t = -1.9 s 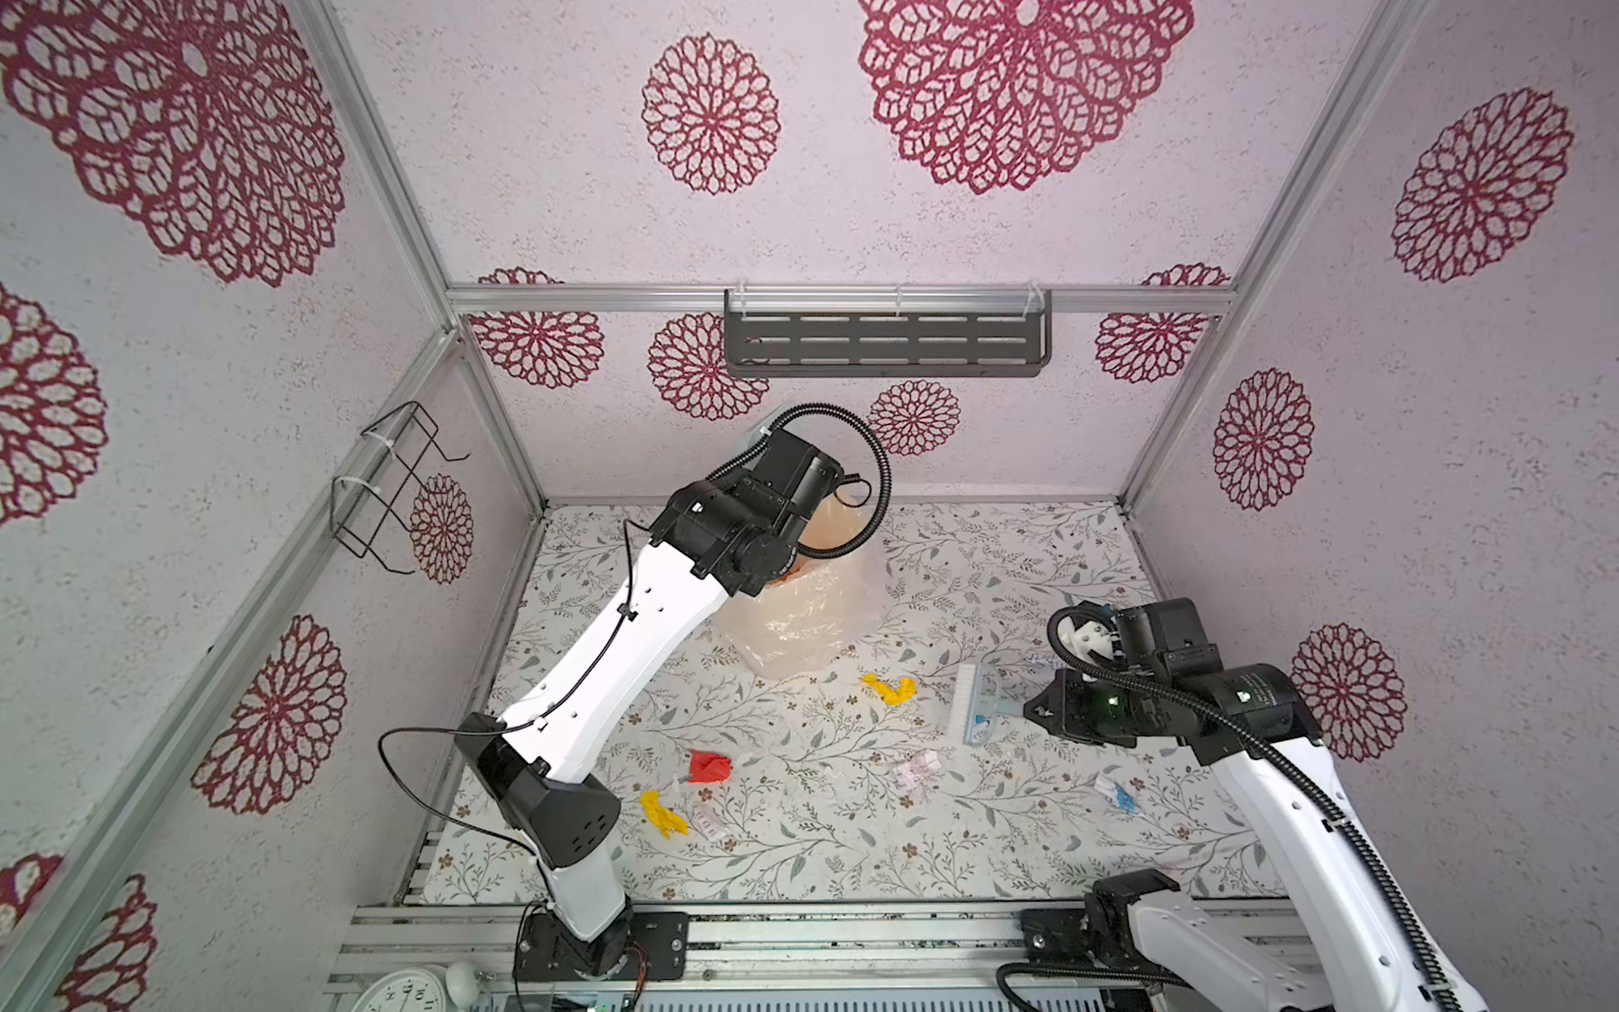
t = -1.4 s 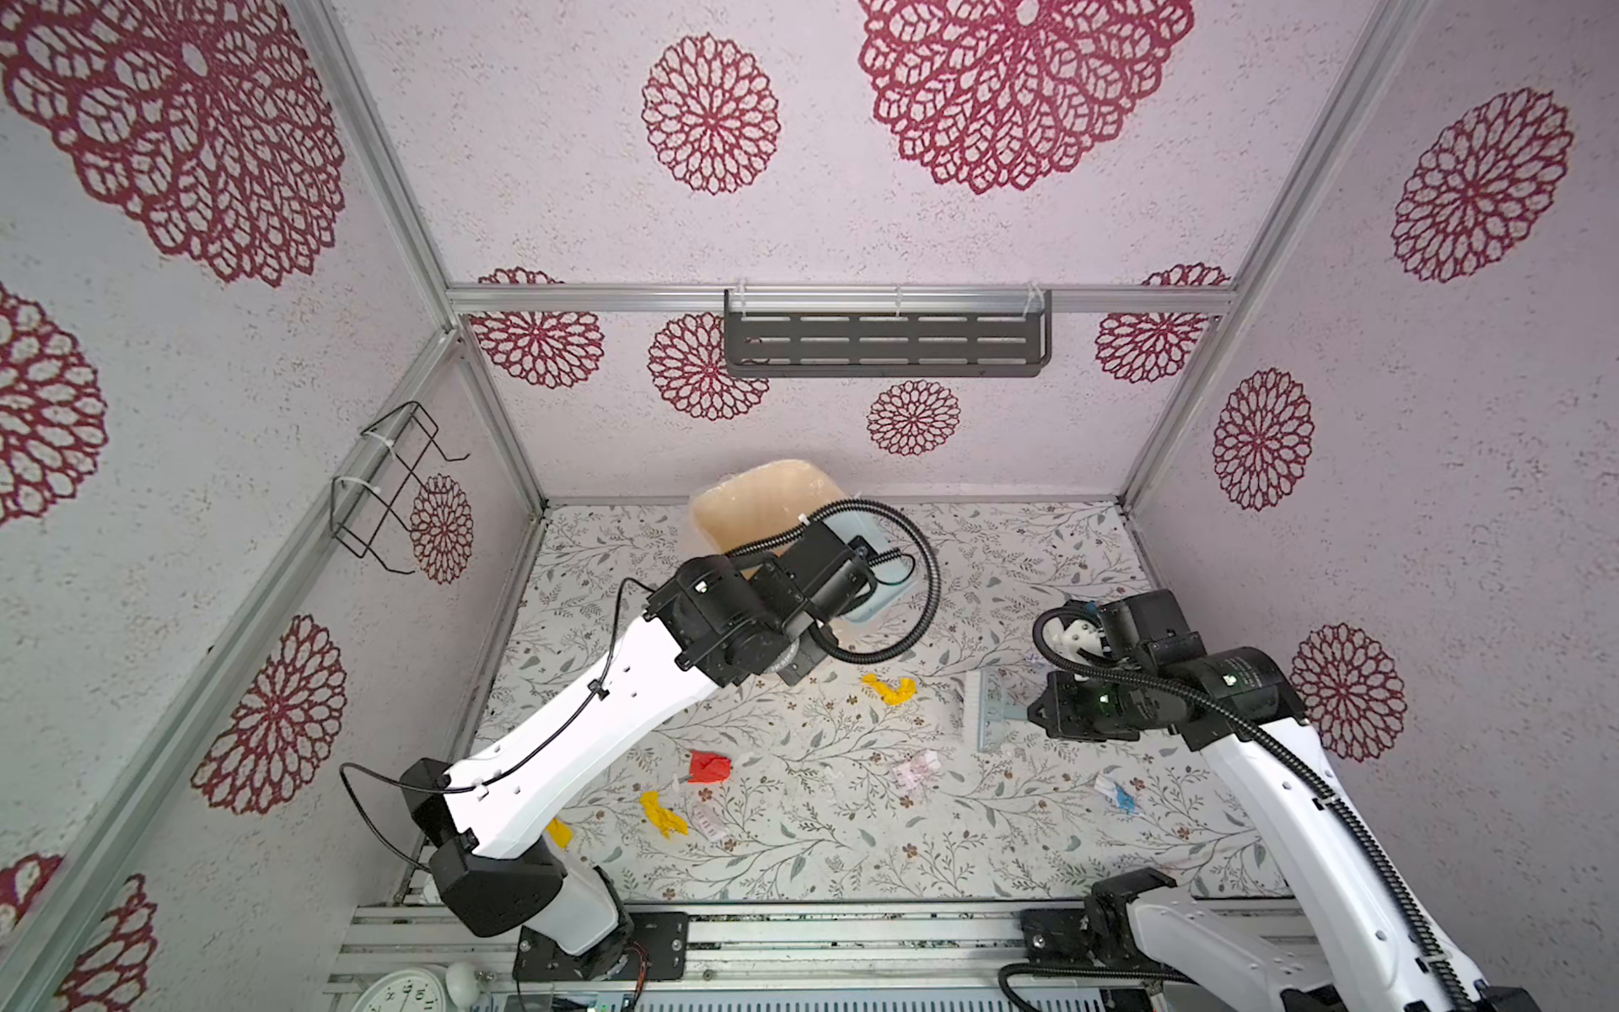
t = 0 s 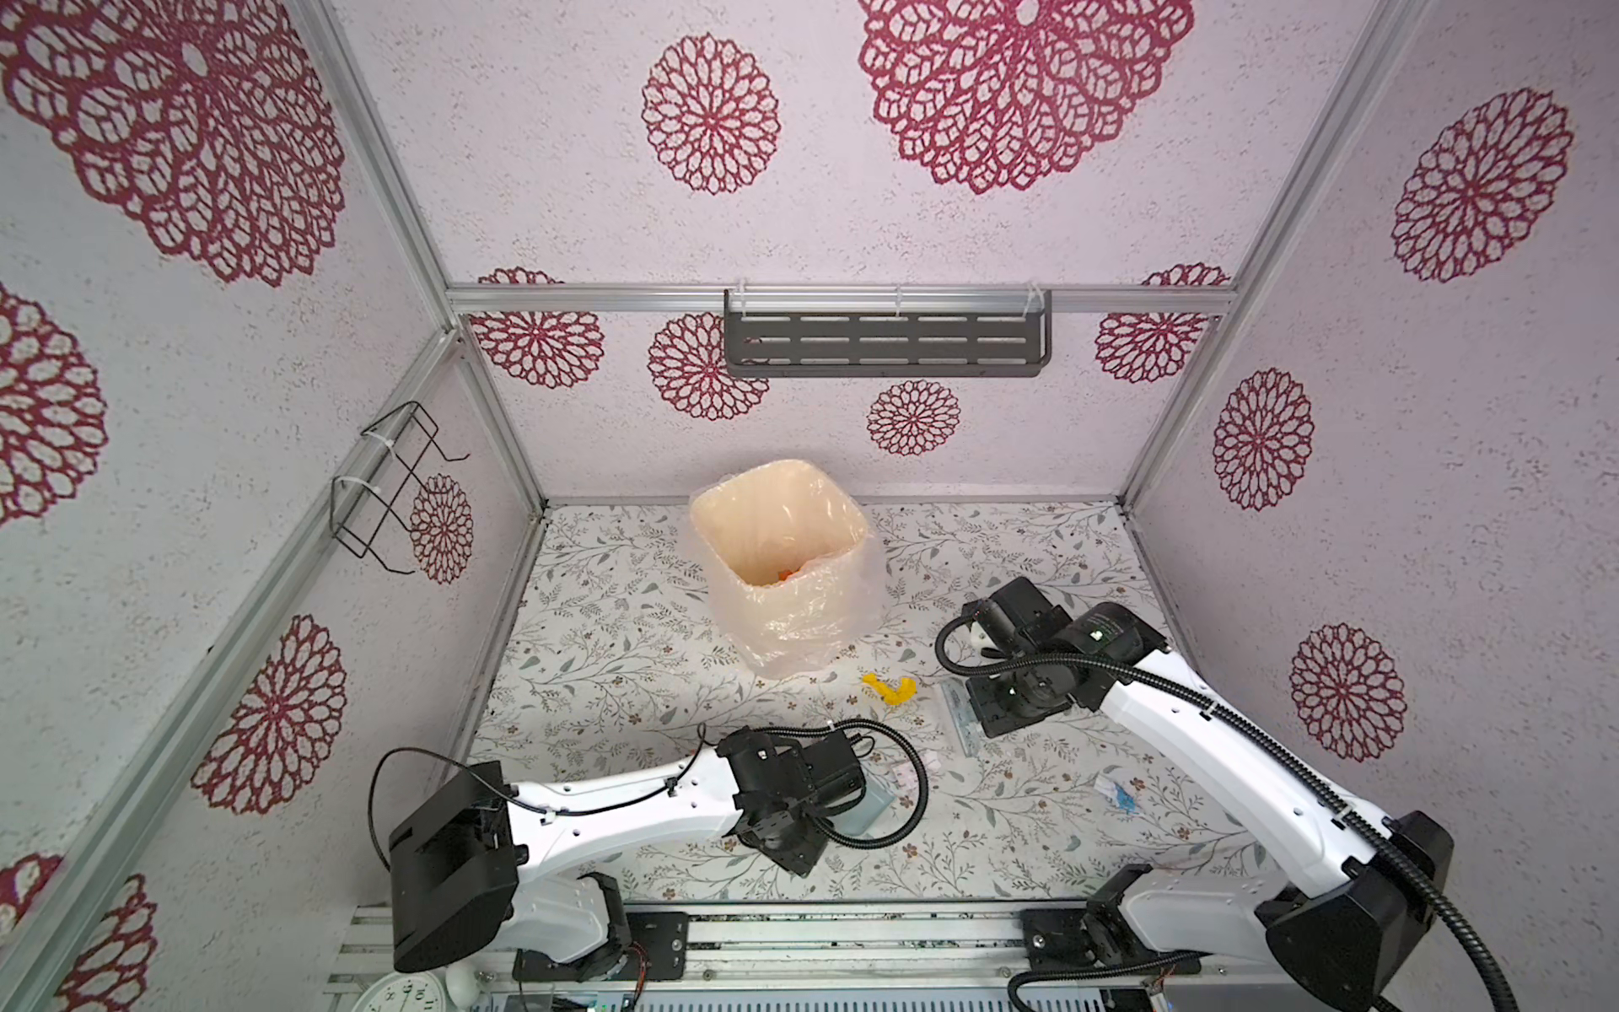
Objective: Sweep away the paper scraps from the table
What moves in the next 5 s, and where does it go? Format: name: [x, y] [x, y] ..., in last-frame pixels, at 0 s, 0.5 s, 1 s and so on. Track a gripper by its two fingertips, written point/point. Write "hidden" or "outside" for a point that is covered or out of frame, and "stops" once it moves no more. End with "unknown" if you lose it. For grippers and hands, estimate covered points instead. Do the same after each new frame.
light blue dustpan: [855, 807] [868, 810] [875, 807] [880, 802] [880, 798] [872, 767] [859, 718] [803, 642] [737, 566] [743, 515] [743, 502]
light blue hand brush: [971, 711] [969, 721] [959, 734] [936, 746] [951, 721] [964, 710] [970, 704] stops
pink paper scrap: [913, 772] [913, 772] [913, 772] [893, 789] [880, 800] [876, 767] [868, 716] [812, 643] [744, 567] [743, 512] [746, 506]
robot's left gripper: [789, 845]/[802, 854] [802, 851]/[814, 861] [809, 848]/[821, 859] [815, 847]/[826, 857] [821, 839]/[832, 849] [814, 812]/[826, 822] [808, 763]/[822, 774] [753, 697]/[769, 705] [680, 624]/[696, 628] [685, 568]/[700, 575] [673, 544]/[686, 554]
robot's right gripper: [986, 713]/[990, 712] [983, 723]/[988, 721] [973, 736]/[978, 734] [933, 757]/[937, 755] [963, 733]/[967, 731] [1002, 709]/[1007, 708] [1007, 705]/[1011, 705] [1011, 702]/[1016, 702] stops

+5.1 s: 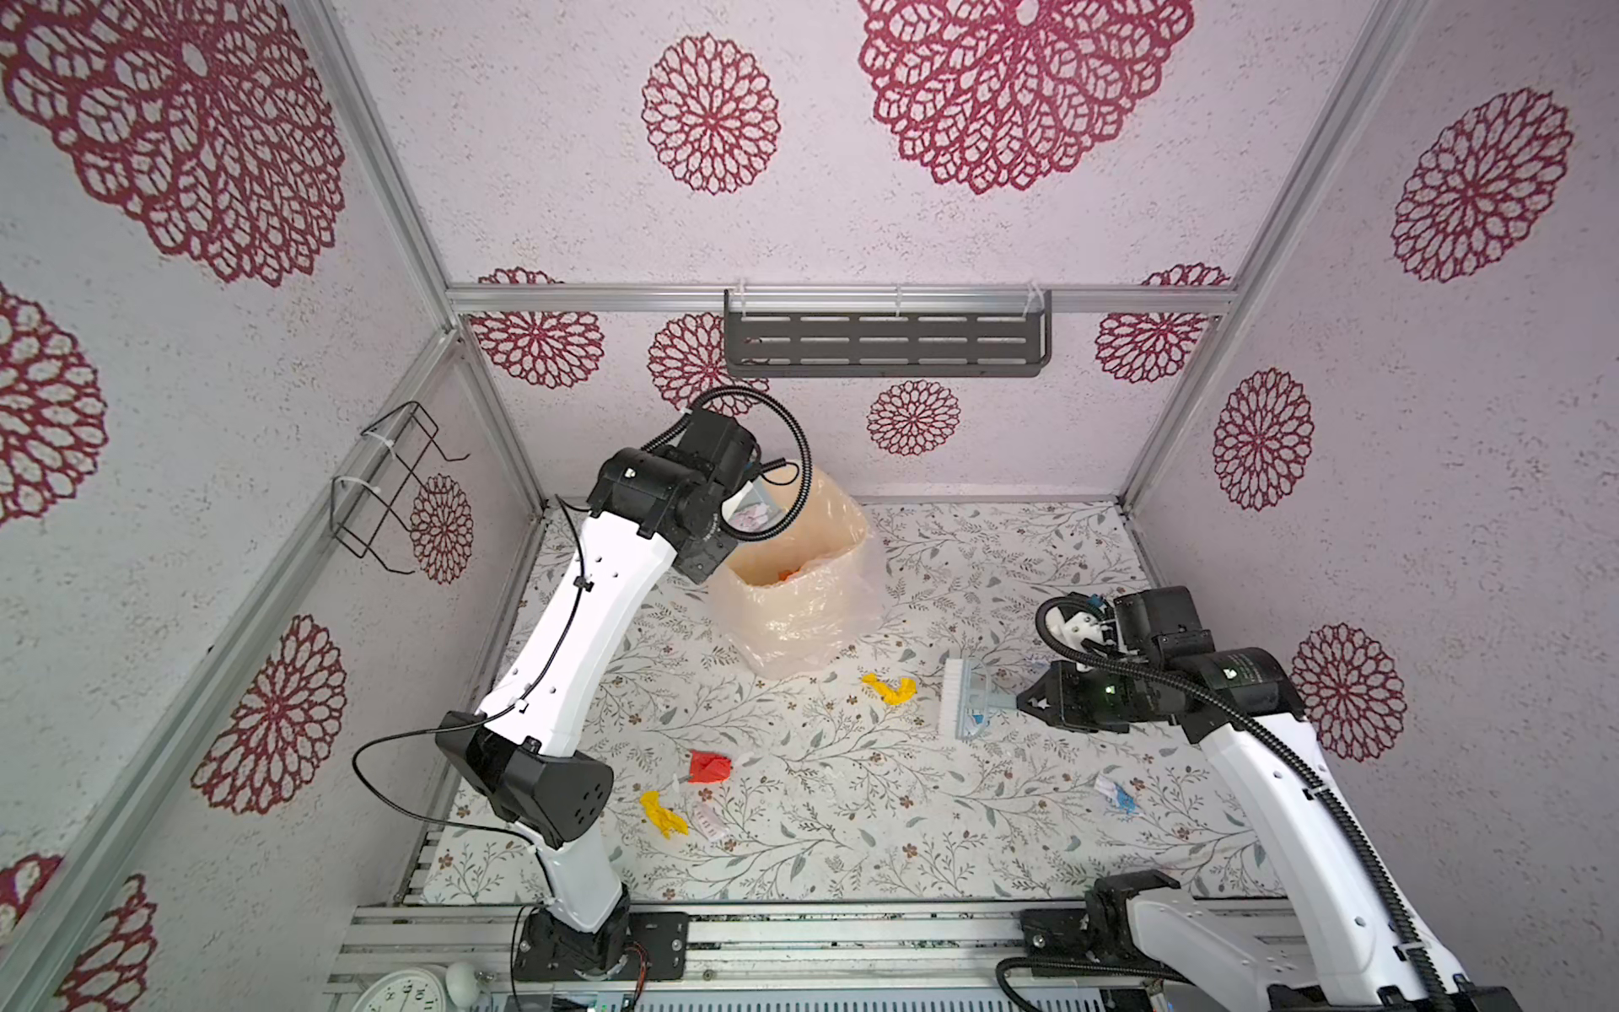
light blue dustpan: [749, 503] [759, 488] [754, 481] [826, 562] [898, 643] [893, 699] [889, 755] [886, 780] [887, 786] stops
light blue hand brush: [976, 701] [976, 701] [976, 701] [1011, 683] [1045, 665] [1032, 669] [1019, 672] [992, 692] [960, 714] stops
blue and white paper scrap: [976, 719] [976, 719] [976, 719] [976, 719] [976, 719] [976, 719] [976, 719] [973, 720] [944, 745] [934, 755] [932, 756]
robot's left gripper: [676, 538]/[688, 549] [695, 530]/[701, 544] [685, 520]/[691, 535] [767, 540]/[779, 553] [832, 685]/[843, 697] [837, 782]/[849, 793] [828, 801]/[839, 811] [824, 812]/[835, 823] [827, 820]/[838, 831] [827, 827]/[837, 838] [825, 835]/[835, 846]
robot's right gripper: [1021, 703]/[1025, 704] [1020, 703]/[1024, 704] [1020, 703]/[1024, 704] [1051, 683]/[1056, 684] [1068, 671]/[1073, 671] [1040, 665]/[1045, 663] [1027, 670]/[1031, 668] [995, 688]/[999, 686] [966, 712]/[970, 709] stops

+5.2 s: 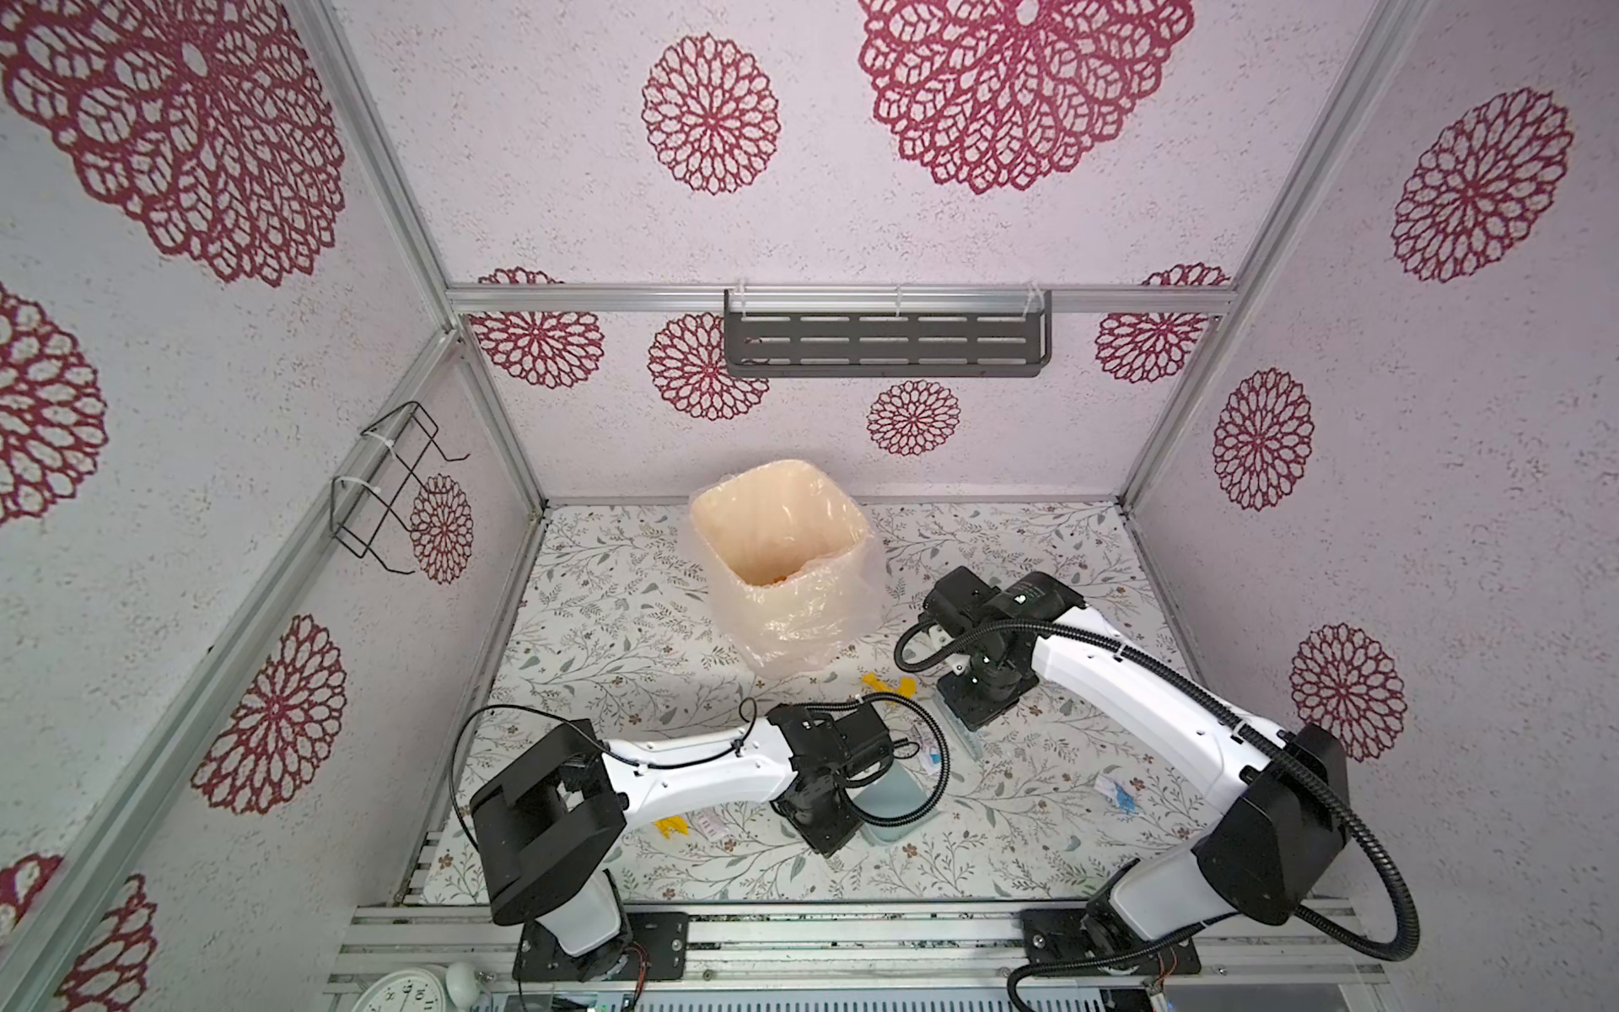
light blue dustpan: [885, 794] [885, 792] [885, 788] [880, 767] [879, 720] [851, 641] [738, 558] [718, 514] [737, 504] [754, 507] [754, 495]
blue and white paper scrap: [931, 756] [904, 779] [892, 782] [890, 760] [887, 713] [851, 644] [740, 560] [715, 512] [735, 506] [759, 516] hidden
robot's left gripper: [824, 833]/[834, 844] [824, 831]/[834, 842] [826, 827]/[836, 838] [824, 810]/[835, 821] [821, 776]/[833, 787] [791, 702]/[805, 711] [681, 623]/[698, 628] [663, 573]/[679, 578] [669, 552]/[683, 560] [686, 539]/[696, 552] [695, 532]/[700, 547]
robot's right gripper: [973, 712]/[977, 709] [945, 734]/[949, 731] [947, 744]/[951, 742] [993, 718]/[998, 717] [1011, 710]/[1016, 709] [1015, 704]/[1019, 704] stops

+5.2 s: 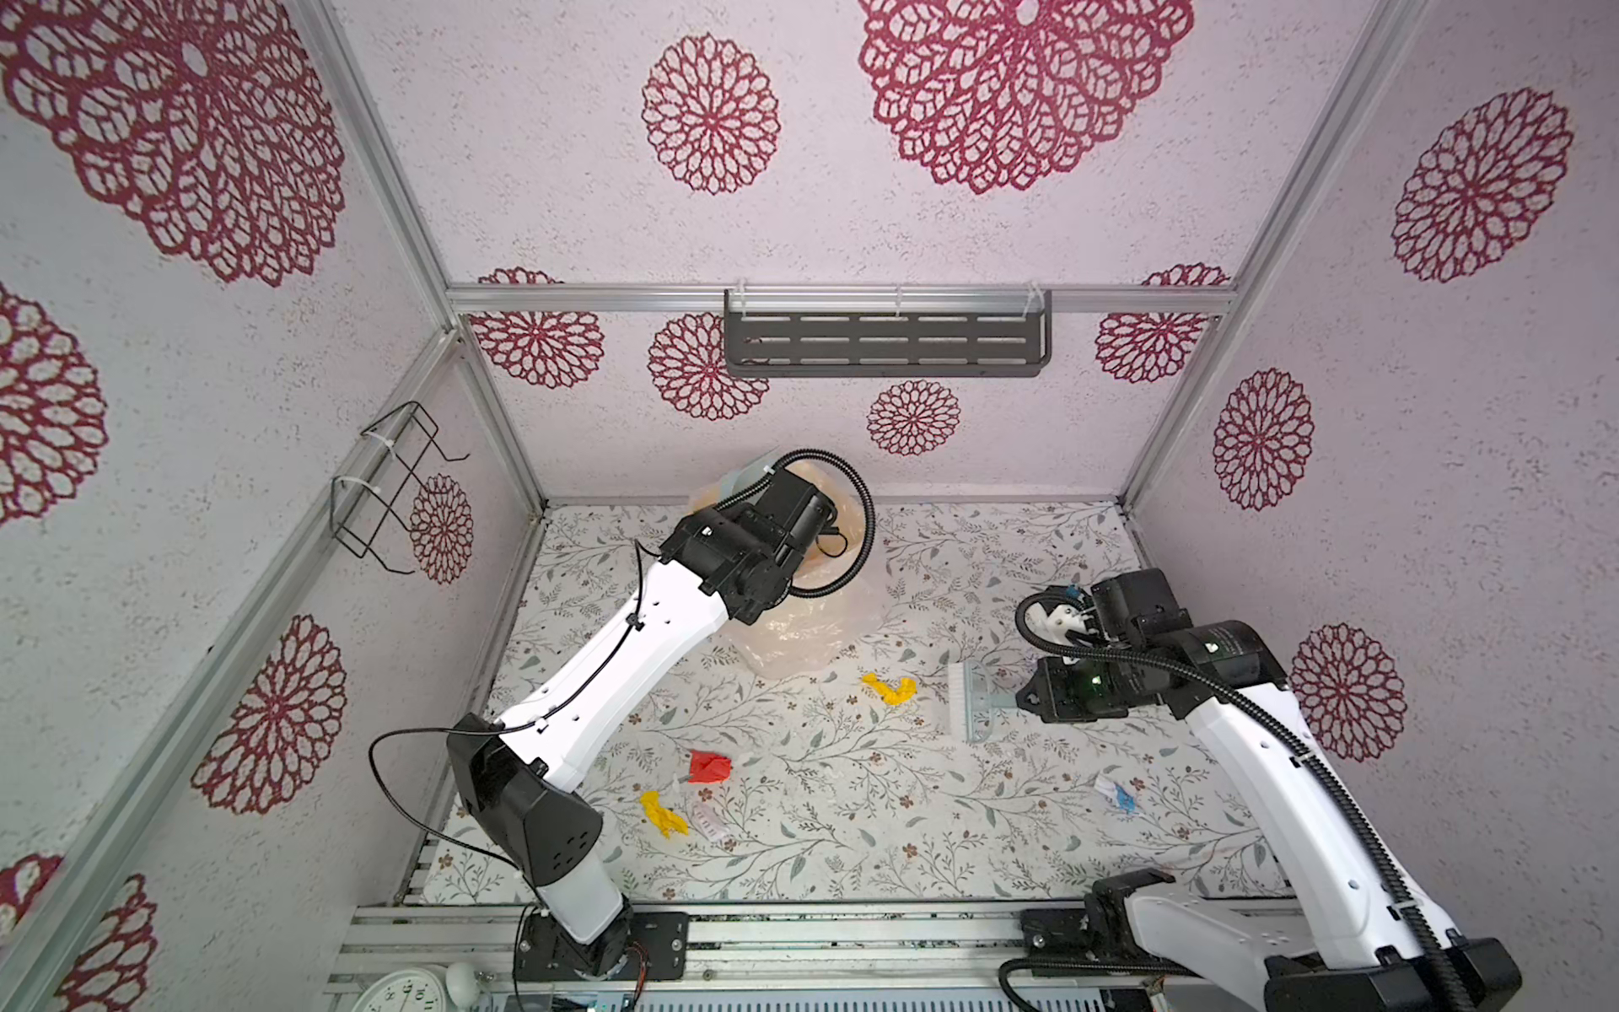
light blue dustpan: [754, 491] [780, 483] [831, 575] [883, 668] [878, 701] [863, 720] [852, 734] [858, 763] [863, 779] [866, 792] [869, 795]
light blue hand brush: [979, 701] [992, 689] [1041, 662] [1090, 635] [1068, 643] [1023, 672] [967, 709] [950, 706] [948, 712] [947, 722] [943, 728]
thin whitish-blue paper scrap: hidden hidden hidden [1047, 665] [1047, 665] [1009, 683] [956, 719] [944, 726] [941, 732] [937, 739] [933, 744]
robot's left gripper: [690, 526]/[695, 541] [729, 529]/[739, 542] [795, 622]/[807, 634] [826, 716]/[838, 726] [826, 751]/[838, 760] [815, 771]/[827, 780] [809, 785]/[821, 794] [808, 812]/[820, 821] [810, 833]/[822, 842] stops
robot's right gripper: [1022, 701]/[1026, 701] [1028, 689]/[1033, 689] [1085, 636]/[1090, 636] [1106, 624]/[1111, 622] [1080, 636]/[1084, 634] [1032, 670]/[1036, 667] [980, 706]/[984, 702] [958, 696]/[962, 693] [960, 705]/[964, 702] [956, 717]/[960, 714] [946, 727]/[950, 723]

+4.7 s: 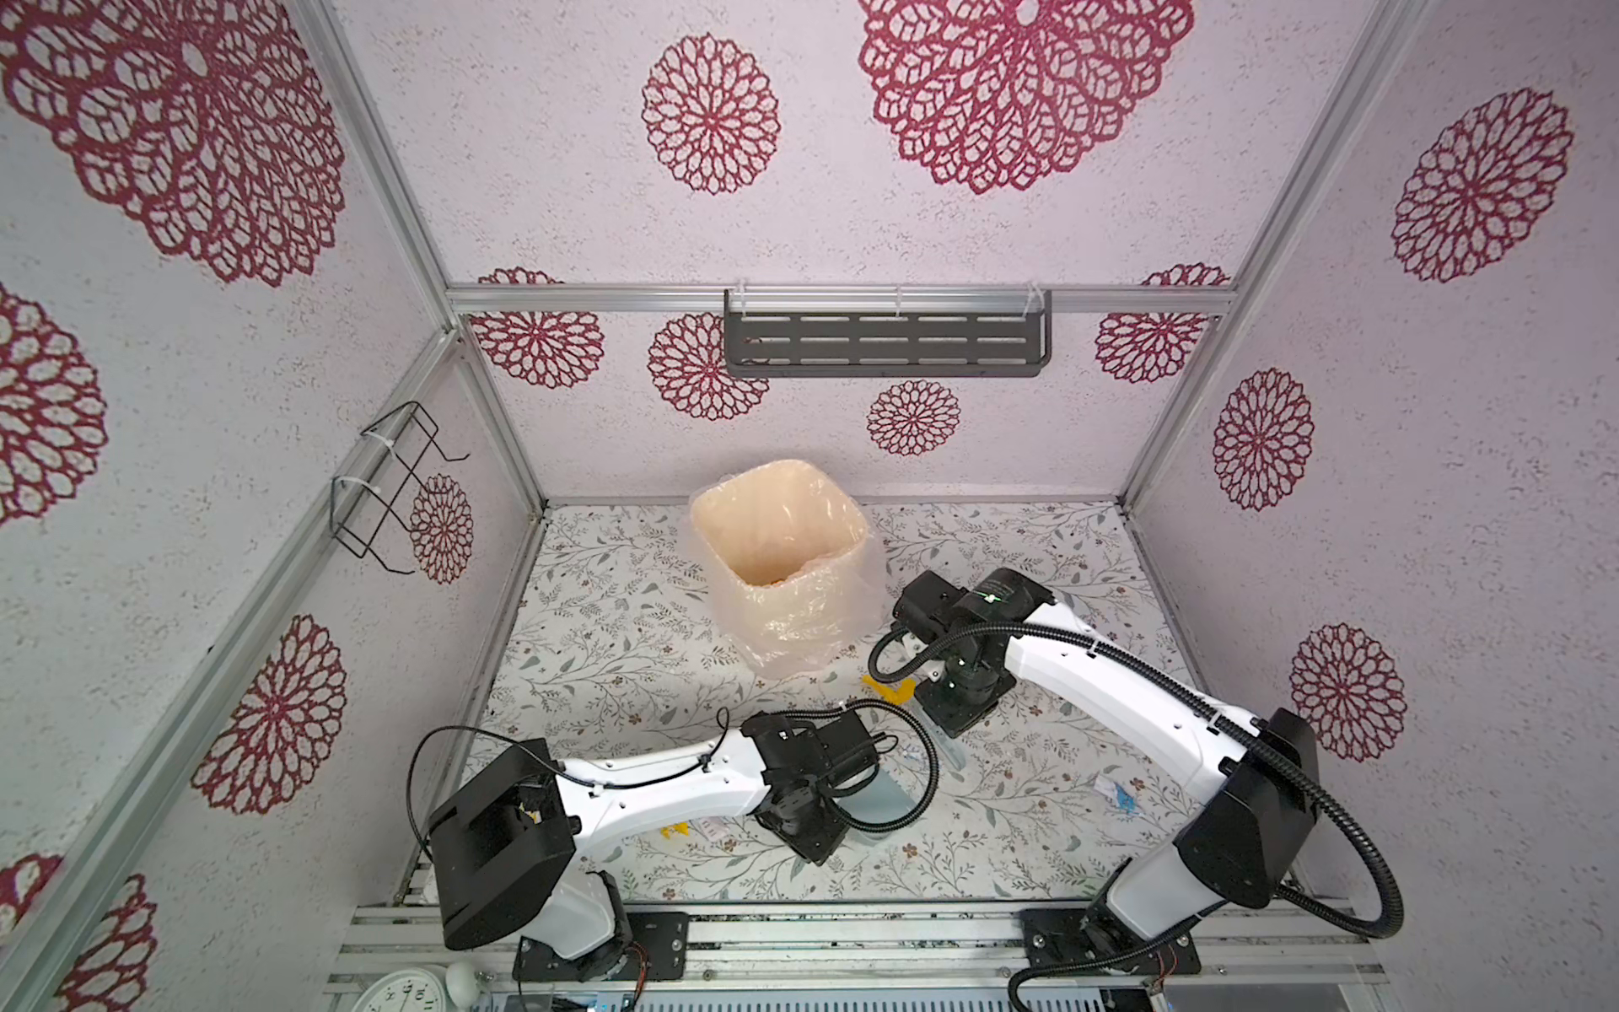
light blue dustpan: [868, 797] [870, 794] [873, 792] [875, 792] [875, 788] [865, 763] [861, 706] [825, 643] [706, 578] [683, 534] [711, 516]
light blue hand brush: [946, 726] [941, 729] [936, 736] [914, 745] [927, 734] [953, 713] [961, 702] [959, 695] [965, 690] stops
thin whitish-blue paper scrap: [936, 741] [931, 746] [921, 754] [892, 778] [874, 784] [866, 758] [857, 703] [816, 644] [707, 585] [685, 539] [711, 521]
robot's left gripper: [813, 842]/[825, 852] [818, 839]/[830, 849] [820, 835]/[831, 845] [818, 836]/[830, 846] [825, 832]/[836, 841] [819, 812]/[830, 821] [809, 761]/[822, 770] [770, 715]/[786, 723] [653, 655]/[671, 658] [640, 599]/[657, 604] [650, 566]/[665, 574]
robot's right gripper: [952, 721]/[956, 718] [951, 717]/[955, 714] [947, 723]/[951, 720] [921, 747]/[925, 744] [927, 747]/[932, 744] [985, 710]/[990, 709] [998, 704]/[1003, 704] [997, 699]/[1002, 700] [1003, 694]/[1007, 694] [1013, 688]/[1017, 688] [1014, 685]/[1018, 685]

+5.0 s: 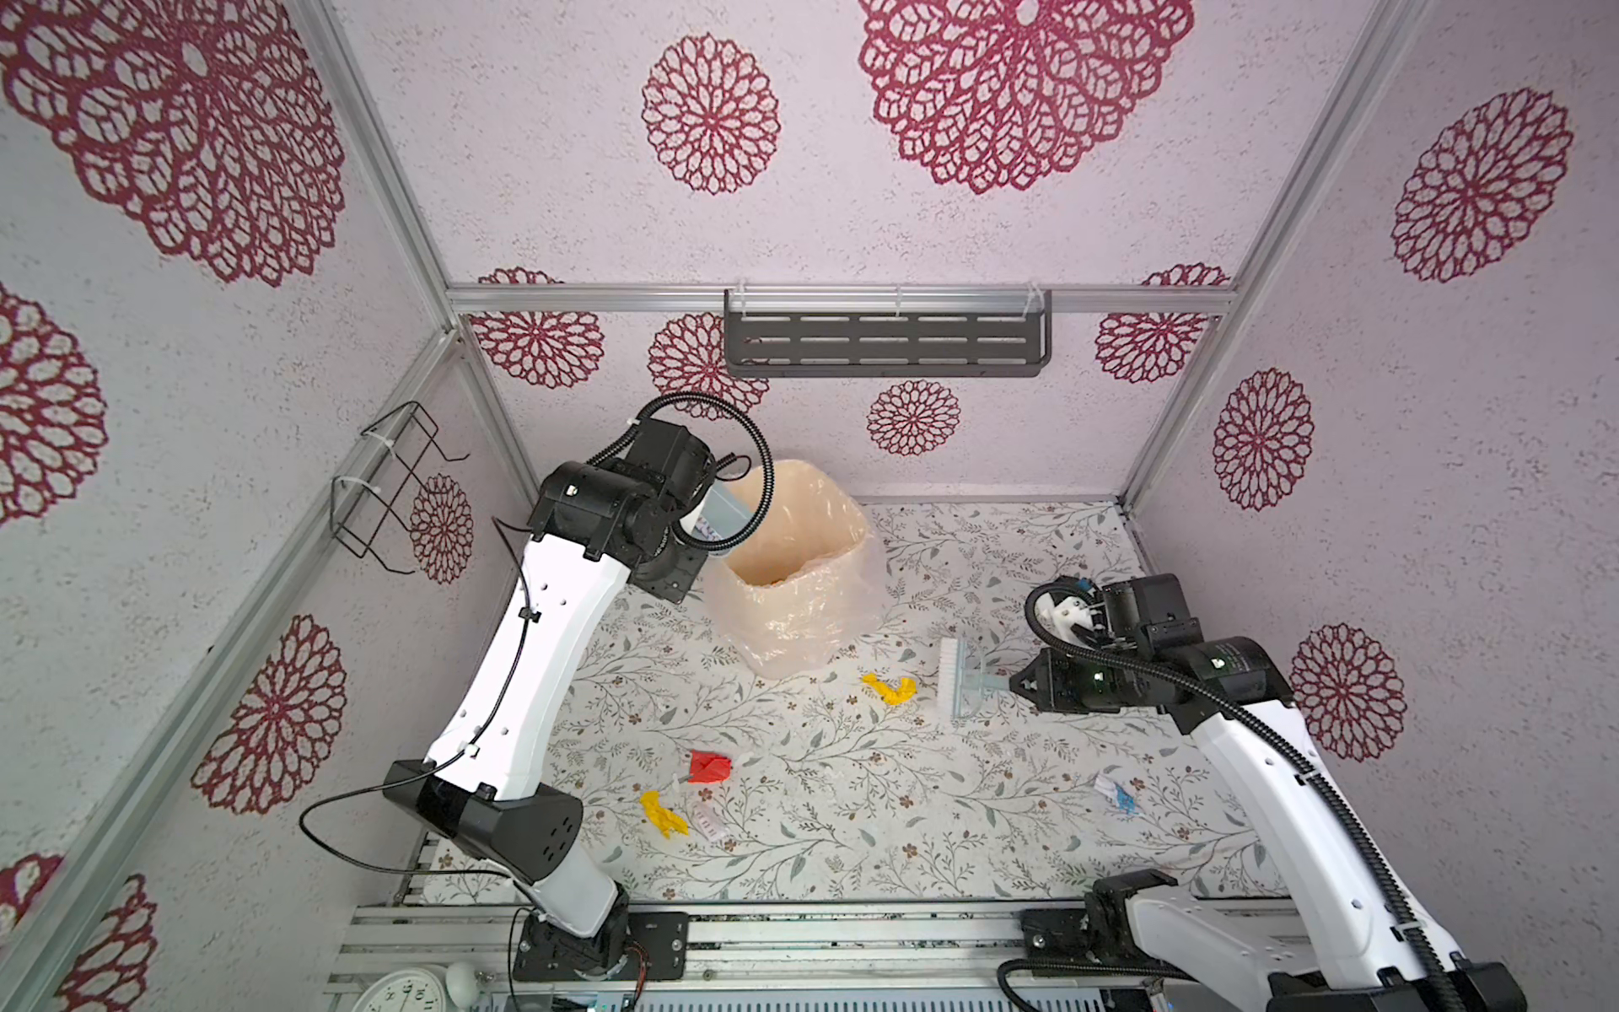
light blue dustpan: [711, 516] [744, 509] [750, 494] [751, 483] [764, 481] [799, 499] [832, 615] [836, 713] [835, 739] stops
light blue hand brush: [971, 683] [971, 683] [971, 681] [971, 681] [971, 677] [974, 666] [983, 659] [971, 663] [947, 661] [926, 667] [906, 680]
robot's left gripper: [650, 566]/[665, 574] [674, 549]/[686, 559] [681, 538]/[690, 551] [681, 527]/[686, 542] [681, 514]/[689, 528] [717, 550]/[731, 563] [778, 684]/[791, 695] [777, 785]/[790, 792] [782, 802]/[795, 808] [791, 796]/[804, 802] [795, 799]/[808, 805]
robot's right gripper: [1014, 685]/[1018, 685] [1014, 683]/[1018, 683] [1018, 682]/[1022, 682] [1017, 682]/[1021, 682] [1016, 681]/[1020, 681] [1016, 672]/[1020, 672] [1010, 662]/[1015, 660] [987, 668]/[991, 666] [954, 658]/[958, 654] [936, 659]/[940, 655] [919, 669]/[922, 665]

